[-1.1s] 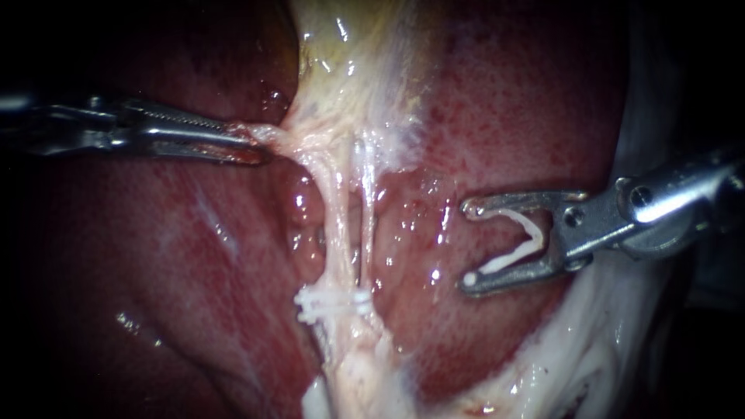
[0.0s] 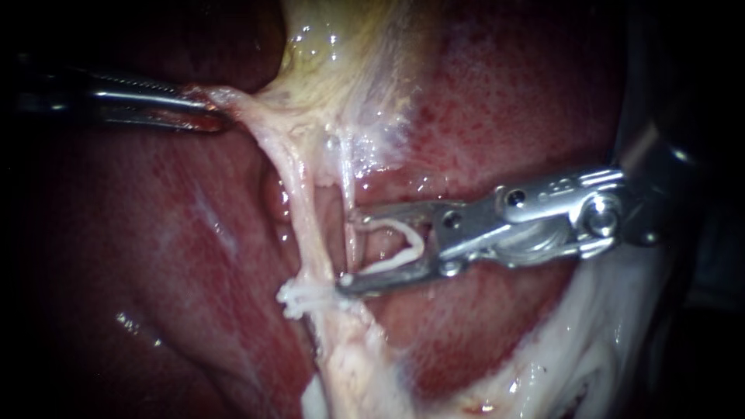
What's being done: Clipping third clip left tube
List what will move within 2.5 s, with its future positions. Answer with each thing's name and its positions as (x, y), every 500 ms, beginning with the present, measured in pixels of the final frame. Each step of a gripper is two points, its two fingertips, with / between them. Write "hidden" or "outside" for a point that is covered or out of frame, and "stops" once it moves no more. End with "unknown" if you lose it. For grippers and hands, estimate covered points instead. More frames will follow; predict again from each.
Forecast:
white surgical clip: (387, 249) (352, 247) (344, 248) (293, 248) (292, 229) (291, 218)
right gripper: (348, 216)/(339, 287) (320, 225)/(304, 281) (311, 229)/(297, 282) (253, 229)/(242, 281) (249, 215)/(241, 254) (243, 212)/(241, 227)

